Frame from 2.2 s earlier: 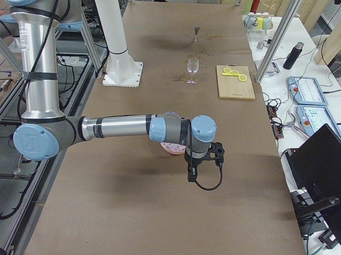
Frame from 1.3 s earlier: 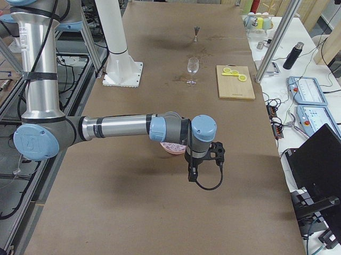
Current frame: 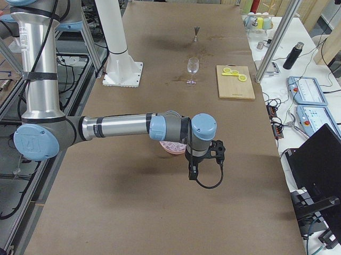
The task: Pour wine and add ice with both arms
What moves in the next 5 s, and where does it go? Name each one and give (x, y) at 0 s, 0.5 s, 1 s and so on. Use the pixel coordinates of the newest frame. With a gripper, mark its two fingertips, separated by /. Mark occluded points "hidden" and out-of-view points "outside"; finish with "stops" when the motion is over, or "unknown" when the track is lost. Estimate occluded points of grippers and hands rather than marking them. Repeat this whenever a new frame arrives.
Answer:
robot's left gripper: outside outside outside outside/(197, 4) (190, 16)/(193, 21) (187, 23)/(190, 29) (186, 27)/(190, 33) (189, 31)/(192, 37) (190, 33)/(193, 39) (190, 34)/(194, 40) (193, 33)/(197, 39)

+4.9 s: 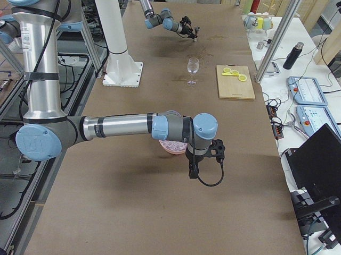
steel jigger: (196, 34) (196, 34) (196, 34) (197, 31) (198, 27) (200, 23) (199, 25) (198, 29) (195, 34) (192, 40) (189, 43)
robot's left gripper: (192, 33)/(196, 39) (195, 35)/(199, 41) (196, 35)/(200, 40) (196, 35)/(199, 39) (198, 34)/(199, 36) (201, 26)/(202, 28) (204, 25)/(205, 27) (200, 34)/(200, 36) (190, 45)/(189, 46) (191, 48)/(189, 50) (190, 50)/(189, 51)

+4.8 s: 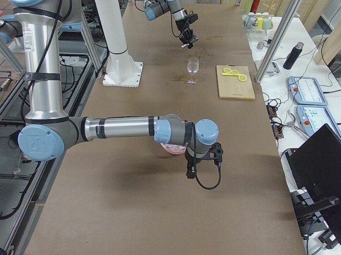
steel jigger: (190, 43) (189, 44) (187, 46) (187, 46) (186, 45) (186, 45) (187, 44) (187, 43) (187, 41) (188, 37) (193, 28)
robot's left gripper: (191, 49)/(189, 51) (189, 50)/(188, 52) (187, 53)/(186, 54) (187, 52)/(185, 54) (186, 52)/(185, 54) (185, 49)/(183, 51) (185, 47)/(183, 49) (186, 46)/(184, 49) (187, 46)/(185, 48) (187, 43)/(186, 45) (193, 36)/(193, 38)
robot's right gripper: (188, 156)/(189, 175) (189, 156)/(189, 174) (190, 154)/(191, 173) (191, 154)/(191, 172) (191, 153)/(192, 171) (191, 152)/(192, 170) (191, 151)/(193, 169) (191, 151)/(192, 169) (191, 151)/(193, 169) (193, 146)/(194, 164) (195, 139)/(196, 157)

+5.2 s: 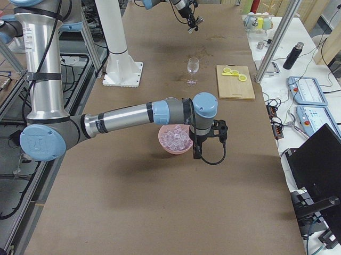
steel jigger: (195, 25) (195, 23) (195, 28) (195, 33) (194, 36) (193, 38) (192, 40) stops
robot's left gripper: (196, 31)/(196, 33) (198, 27)/(198, 29) (198, 29)/(198, 30) (197, 36)/(198, 37) (195, 40)/(196, 41) (195, 42)/(196, 43) (193, 41)/(196, 44) (191, 37)/(195, 43) (188, 31)/(191, 37) (186, 27)/(188, 33) (193, 20)/(193, 27)
robot's right gripper: (195, 138)/(196, 156) (193, 130)/(195, 147) (183, 128)/(186, 144) (181, 126)/(183, 141) (180, 125)/(182, 140) (180, 125)/(182, 139) (180, 124)/(182, 139) (180, 124)/(182, 139) (180, 124)/(182, 139) (180, 123)/(182, 138) (177, 123)/(181, 136)

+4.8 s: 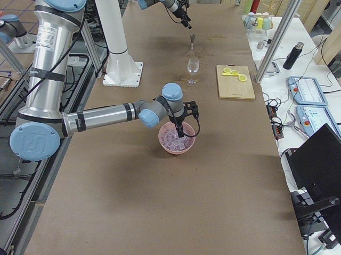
clear ice cube: (179, 138) (179, 138) (179, 138) (179, 138) (179, 138) (179, 138) (183, 126) (188, 113) (190, 99) (191, 82) (191, 66)
robot's left gripper: (190, 23)/(190, 30) (194, 18)/(194, 25) (195, 18)/(195, 25) (195, 17)/(195, 25) (196, 17)/(195, 25) (196, 17)/(196, 24) (196, 17)/(196, 24) (199, 11)/(199, 18) (206, 4)/(205, 11) (205, 1)/(204, 9) outside/(205, 7)
robot's right gripper: (178, 123)/(181, 137) (177, 123)/(181, 136) (176, 126)/(180, 138) (177, 130)/(179, 138) (177, 131)/(179, 139) (177, 134)/(179, 139) (178, 133)/(179, 137) (184, 119)/(185, 124) (196, 90)/(197, 95) (198, 64)/(198, 69) (193, 56)/(193, 61)

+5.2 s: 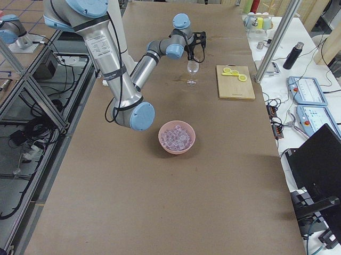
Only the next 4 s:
clear ice cube: (191, 59) (192, 61) (192, 63) (192, 66) (192, 69) stops
robot's left gripper: outside/(205, 7) outside/(205, 7) outside/(205, 7) outside/(205, 7) outside/(205, 4) outside outside outside outside
robot's right gripper: (193, 57)/(193, 61) (193, 56)/(193, 60) (193, 56)/(193, 60) (193, 52)/(193, 63) (198, 57)/(198, 69) (202, 80)/(204, 94) (198, 127)/(200, 143) (190, 163)/(191, 182) (193, 163)/(193, 183)

